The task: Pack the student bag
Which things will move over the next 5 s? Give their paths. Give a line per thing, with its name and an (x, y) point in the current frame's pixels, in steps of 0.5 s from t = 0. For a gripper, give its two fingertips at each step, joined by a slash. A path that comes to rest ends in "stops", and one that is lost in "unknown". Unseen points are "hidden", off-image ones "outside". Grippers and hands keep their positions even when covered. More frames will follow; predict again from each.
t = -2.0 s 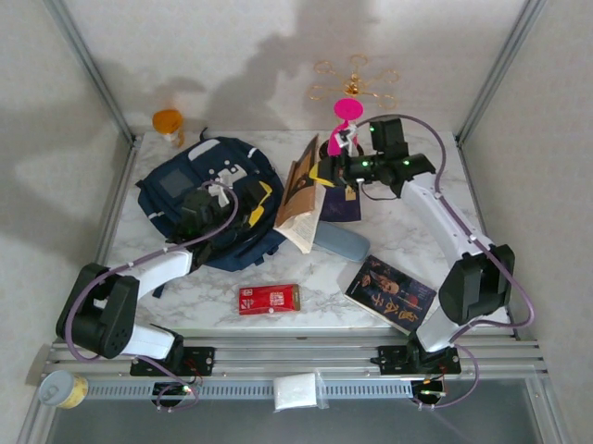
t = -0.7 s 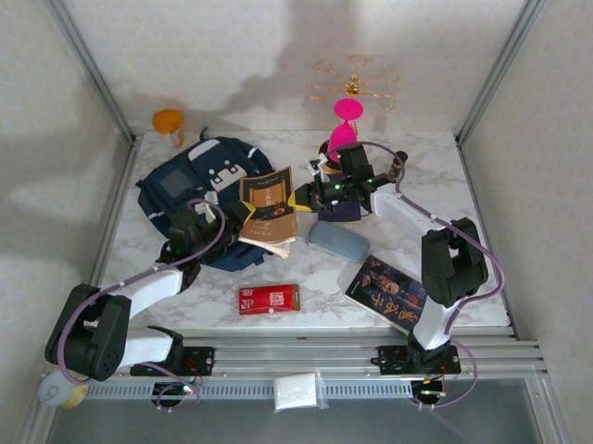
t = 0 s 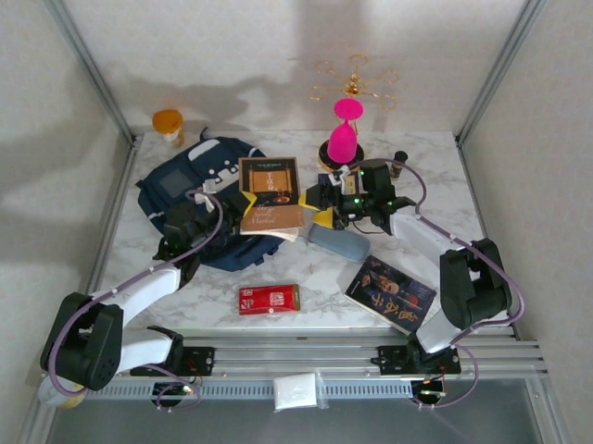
orange-brown book: (271, 197) (284, 177) (285, 182) (312, 183) (340, 190) (338, 190) (338, 191) (333, 198) (283, 226) (244, 213) (233, 210)
robot's left gripper: (255, 199)/(255, 197) (267, 179)/(266, 176) (268, 187)/(268, 184) (253, 194)/(268, 188) (249, 233)/(270, 236) (245, 227)/(259, 229) (253, 230)/(260, 231) (254, 221)/(255, 221) (238, 187)/(239, 187) (229, 193)/(230, 194) (226, 190)/(227, 190)
robot's right gripper: (300, 204)/(311, 219) (301, 186)/(301, 199) (302, 191)/(302, 195) (325, 190)/(326, 192) (351, 197)/(352, 199) (350, 198)/(351, 200) (350, 199)/(351, 201) (344, 205)/(346, 207) (295, 228)/(297, 230) (252, 209)/(254, 210) (238, 205)/(246, 209)

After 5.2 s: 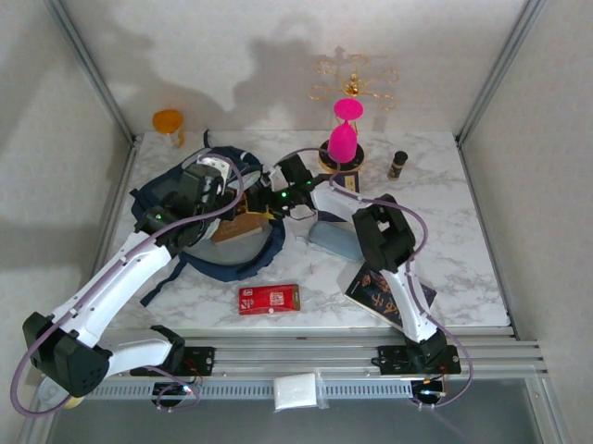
orange-brown book: (233, 211) (232, 210) (231, 209) (231, 209) (231, 209) (227, 213) (221, 219) (221, 218) (217, 215) (219, 207) hidden
robot's left gripper: (225, 189)/(226, 189) (229, 189)/(230, 189) (230, 189)/(231, 189) (234, 189)/(235, 189) (234, 190)/(235, 190) (234, 189)/(235, 190) (234, 189)/(235, 189) (233, 187)/(234, 187) (233, 188)/(234, 188) (227, 199)/(227, 199) (221, 231)/(236, 229)
robot's right gripper: (247, 212)/(258, 216) (240, 230)/(256, 234) (243, 225)/(264, 229) (248, 221)/(259, 223) (251, 212)/(266, 214) (248, 216)/(256, 217) (245, 228)/(245, 228) (247, 223)/(256, 221) (238, 234)/(243, 234) (253, 233)/(261, 230) (340, 214)/(355, 218)

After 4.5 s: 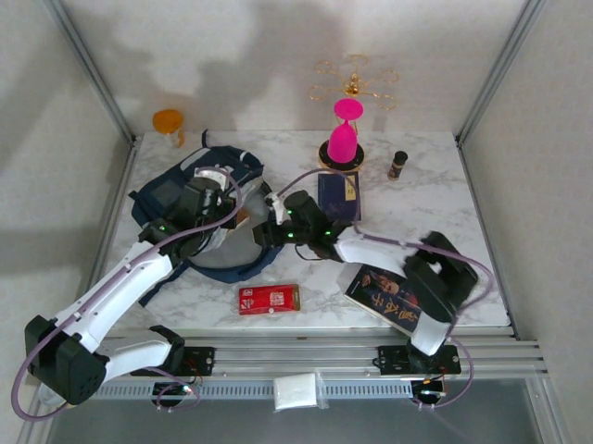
dark book with portrait cover: (390, 294) (390, 294) (390, 294) (384, 293) (371, 289) (362, 283) (354, 277) stops
light blue glasses case: (339, 241) (339, 241) (339, 241) (334, 240) (322, 235) (310, 232) (298, 228) stops
robot's left gripper: (227, 200)/(227, 200) (222, 231)/(237, 229) (314, 267)/(335, 270) (350, 275)/(370, 282) (335, 280)/(356, 284) (313, 259)/(336, 257) (340, 237)/(360, 237) (341, 246)/(356, 248) (326, 264)/(341, 266) (326, 269)/(340, 269) (326, 278)/(339, 278)
robot's right gripper: (253, 233)/(262, 230) (342, 214)/(357, 219) (406, 249)/(426, 271) (418, 270)/(435, 300) (382, 251)/(401, 277) (377, 226)/(401, 247) (357, 285)/(382, 305) (371, 272)/(385, 292) (379, 229)/(394, 248) (363, 276)/(385, 293) (354, 281)/(370, 296)

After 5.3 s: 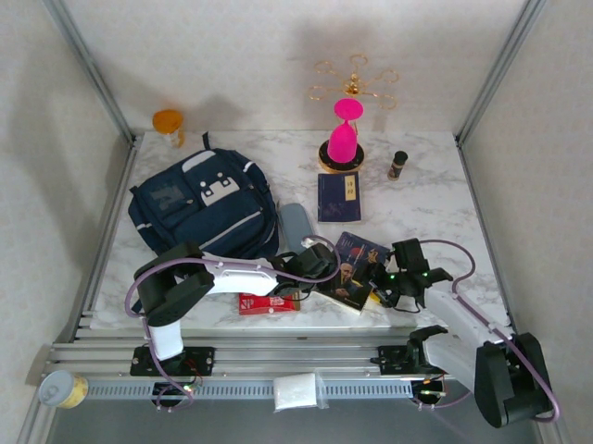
dark book with portrait cover: (353, 272) (351, 270) (351, 269) (357, 248) (339, 221) (326, 212) (324, 209) (329, 209) (331, 207) (337, 209) (347, 212)
robot's left gripper: (325, 277)/(337, 277) (325, 277)/(338, 277) (326, 276)/(339, 276) (318, 251)/(338, 249) (285, 232)/(306, 225) (305, 223)/(312, 220) (309, 222)/(310, 221) (317, 221)/(318, 219) (317, 219)/(318, 218) (299, 218)/(311, 214) (248, 241)/(272, 243)
robot's right gripper: (353, 280)/(367, 294) (358, 277)/(365, 284) (363, 279)/(365, 281) (366, 257)/(367, 258) (353, 231)/(354, 232) (343, 226)/(344, 226) (340, 225)/(349, 228) (338, 225)/(348, 235) (342, 220)/(344, 223) (350, 216)/(351, 217) (358, 226)/(360, 228)

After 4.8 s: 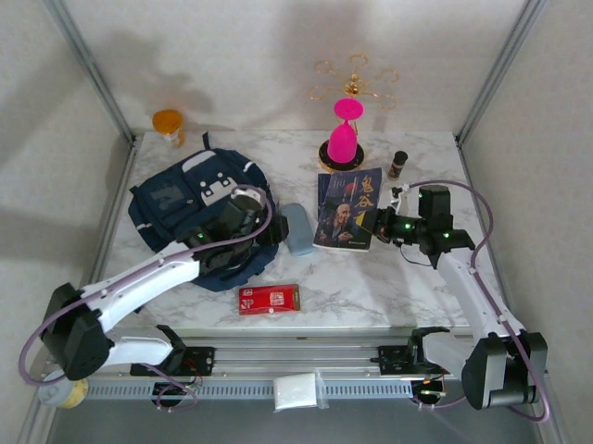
dark book with portrait cover: (347, 210) (347, 215) (319, 224) (290, 232) (258, 229) (225, 226) (219, 224) (209, 218) hidden hidden hidden
robot's left gripper: (260, 224)/(283, 223) (245, 244)/(263, 247) (251, 234)/(251, 234) (240, 195)/(241, 195) (231, 184)/(232, 184) (226, 183)/(226, 184) (227, 184)/(228, 185) (226, 186)/(227, 186) (257, 215)/(274, 217) (314, 210)/(333, 208) (320, 204)/(335, 202)
robot's right gripper: (358, 222)/(360, 223) (358, 227)/(360, 229) (351, 228)/(353, 229) (295, 245)/(297, 246) (233, 227)/(237, 229) (251, 232)/(264, 233) (243, 255)/(247, 255) (241, 243)/(247, 242) (326, 210)/(340, 214) (353, 215)/(370, 225) (347, 212)/(360, 219)

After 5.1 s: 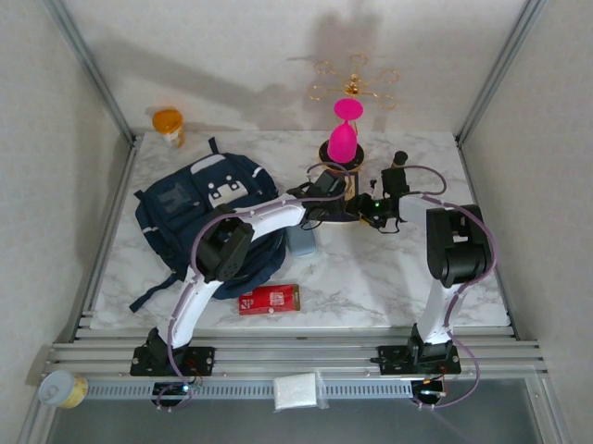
blue book with yellow label: (339, 197) (338, 197) (351, 202) (355, 206) (326, 207) (305, 206) (293, 201) (291, 196) (298, 196) (304, 197) (342, 189)
robot's left gripper: (322, 204)/(336, 202) (323, 206)/(335, 205) (325, 206)/(339, 205) (317, 185)/(338, 181) (269, 203)/(290, 192) (280, 216)/(293, 204) (286, 207)/(291, 199) (289, 204)/(290, 203) (302, 199)/(302, 198) (301, 203)/(302, 202) (264, 227)/(286, 224)
robot's right gripper: (347, 212)/(359, 218) (348, 210)/(353, 212) (356, 209)/(356, 209) (365, 208)/(365, 209) (342, 205)/(343, 205) (314, 210)/(314, 211) (314, 216)/(315, 216) (316, 216)/(319, 218) (315, 202)/(323, 212) (319, 207)/(319, 208) (353, 199)/(354, 200)

